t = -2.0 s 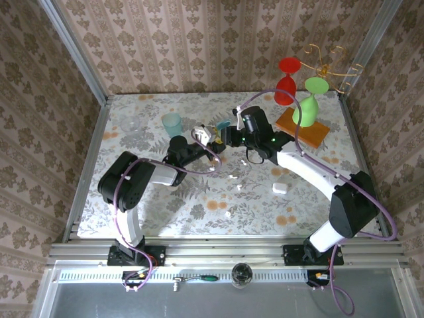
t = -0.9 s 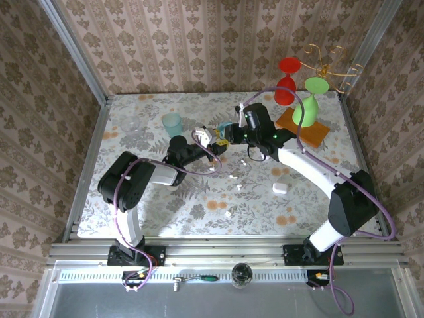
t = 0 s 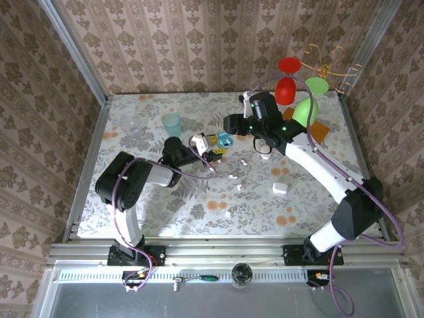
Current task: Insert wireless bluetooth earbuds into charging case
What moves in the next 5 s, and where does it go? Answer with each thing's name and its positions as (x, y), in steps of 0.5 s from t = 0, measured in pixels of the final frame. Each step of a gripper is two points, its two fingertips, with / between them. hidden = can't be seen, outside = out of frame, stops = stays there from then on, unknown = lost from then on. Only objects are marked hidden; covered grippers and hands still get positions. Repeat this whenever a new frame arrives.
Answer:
robot's left gripper: (225, 139)/(228, 146) (224, 138)/(227, 145) (226, 135)/(229, 142) (228, 133)/(231, 140) (210, 130)/(220, 147) (187, 132)/(204, 144) (175, 137)/(198, 146) (161, 163)/(184, 168) (165, 179)/(183, 183) (169, 182)/(181, 184) (176, 172)/(185, 174)
robot's right gripper: (227, 120)/(240, 118) (225, 130)/(241, 127) (229, 131)/(241, 135) (227, 131)/(230, 134) (229, 132)/(232, 133) (229, 139)/(232, 141) (228, 139)/(238, 143) (232, 134)/(247, 137) (233, 137)/(248, 139) stops

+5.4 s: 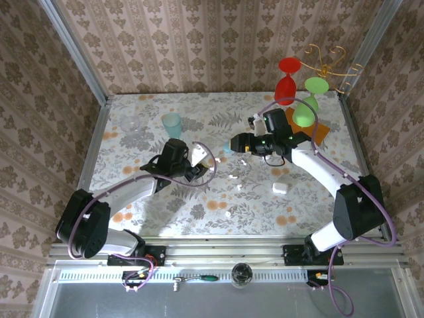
round cream earbud charging case: (205, 166) (219, 160) (221, 161) (224, 157) (227, 147) (223, 138) (221, 139) (222, 140) (222, 143) (219, 150) (209, 158)
robot's left gripper: (200, 157)/(206, 164) (216, 152)/(220, 162) (220, 153)/(223, 164) (219, 151)/(224, 164) (214, 141)/(222, 157) (221, 139)/(224, 151) (224, 140)/(226, 147) (225, 143)/(226, 147) (225, 146)/(226, 150) (219, 153)/(220, 157) (209, 159)/(210, 163)
robot's right gripper: (230, 145)/(243, 146) (219, 156)/(230, 156) (216, 158)/(225, 159) (218, 156)/(221, 155) (231, 139)/(234, 138) (227, 138)/(228, 135) (225, 140)/(226, 137) (225, 142)/(227, 136) (226, 135)/(234, 127) (238, 127)/(252, 122) (246, 156)/(258, 156)

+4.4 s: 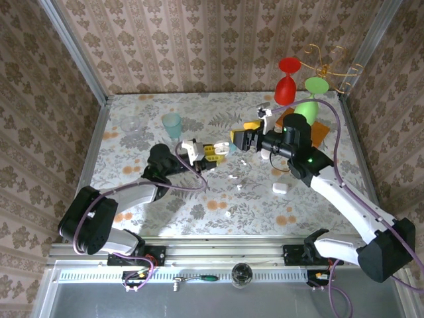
round cream earbud charging case: (222, 148) (209, 158) (209, 158) stops
small white earbud: (244, 162) (244, 162) (244, 162) (244, 162) (244, 162) (240, 172) (242, 176) stops
robot's left gripper: (222, 150)/(223, 154) (209, 160)/(211, 164) (209, 160)/(210, 164) (209, 162)/(211, 165) (209, 162)/(210, 165) (209, 162)/(210, 165) (209, 162)/(210, 165) (209, 163)/(211, 167) (209, 163)/(211, 167) (209, 163)/(211, 167) (205, 163)/(207, 166)
robot's right gripper: (233, 130)/(245, 123) (246, 150)/(259, 150) (241, 157)/(252, 158) (234, 155)/(245, 154) (231, 159)/(242, 158) (229, 168)/(238, 165) (238, 164)/(249, 162) (242, 165)/(251, 168) (240, 168)/(248, 172) (234, 163)/(241, 165) (241, 167)/(248, 170)

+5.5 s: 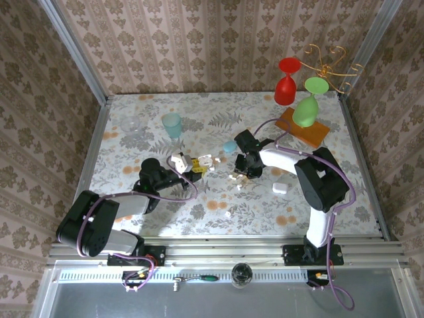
round cream earbud charging case: (205, 160) (206, 161) (207, 162) (216, 155) (221, 154) (226, 153) (227, 151) stops
small white earbud: (240, 176) (239, 172) (239, 168) (237, 154) (232, 156) (229, 157) (231, 156) (231, 156) (232, 155) (231, 152) (229, 149)
robot's left gripper: (205, 163)/(207, 166) (205, 163)/(207, 166) (206, 164)/(208, 168) (215, 158)/(217, 161) (224, 156)/(225, 159) (226, 156)/(228, 159) (228, 155)/(229, 158) stops
robot's right gripper: (239, 170)/(245, 172) (241, 171)/(244, 172) (242, 160)/(245, 160) (240, 141)/(243, 140) (235, 142)/(238, 140) (234, 143)/(237, 141) (234, 143)/(237, 141) (234, 142)/(236, 140) (234, 142)/(237, 140) (232, 143)/(235, 141) (231, 146)/(234, 144)

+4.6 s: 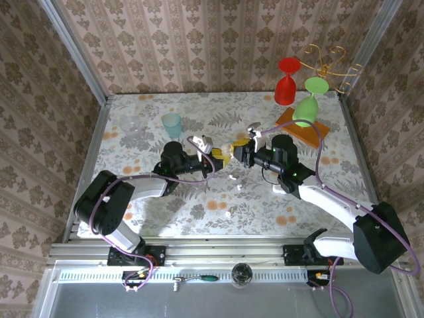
round cream earbud charging case: (227, 150) (225, 148) (220, 145) (197, 143) (174, 141) (173, 141) (176, 143) (184, 148) (208, 148) (221, 148) (223, 147)
small white earbud: (231, 151) (228, 149) (222, 145) (199, 143) (177, 141) (175, 141) (178, 143) (187, 148) (211, 148) (224, 148) hidden
small white earbud: (233, 177) (233, 177) (233, 177) (233, 177) hidden hidden (233, 178) hidden hidden (228, 142) (227, 143)
robot's left gripper: (229, 154)/(230, 157) (228, 153)/(229, 156) (220, 149)/(221, 152) (198, 145)/(200, 148) (174, 143)/(177, 145) (173, 145)/(177, 147) (175, 146)/(178, 147) (184, 150)/(187, 153) (208, 151)/(211, 153) (223, 150)/(225, 153) (228, 145)/(230, 148)
robot's right gripper: (232, 144)/(234, 142) (230, 148)/(235, 144) (238, 144)/(251, 138) (237, 166)/(249, 163) (231, 176)/(239, 170) (229, 175)/(235, 170) (229, 176)/(233, 172) (235, 173)/(238, 170) (235, 145)/(238, 144) (230, 136)/(233, 136) (229, 137)/(231, 137)

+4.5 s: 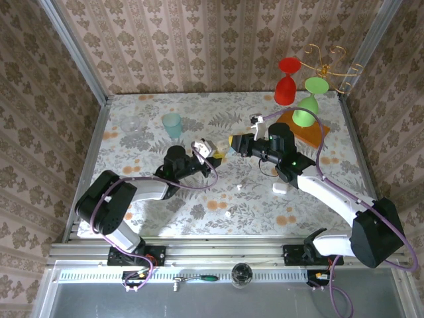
round cream earbud charging case: (221, 148) (223, 147) (224, 146) (225, 145) (225, 145) (225, 145) (225, 144) (225, 144) (227, 148) (227, 150) (209, 143)
robot's left gripper: (223, 150)/(225, 153) (228, 145)/(230, 148) (228, 145)/(230, 148) (227, 144)/(230, 147) (226, 143)/(229, 146) (227, 143)/(229, 146) (228, 144)/(230, 147) (228, 144)/(230, 147) (227, 149)/(229, 153) (228, 152)/(230, 156) (212, 142)/(215, 144)
robot's right gripper: (230, 136)/(233, 136) (229, 137)/(231, 137) (228, 137)/(231, 137) (229, 138)/(233, 137) (229, 138)/(236, 137) (228, 141)/(232, 140) (226, 143)/(230, 143) (226, 143)/(232, 142) (232, 130)/(247, 129) (229, 139)/(246, 138) (232, 151)/(249, 147)

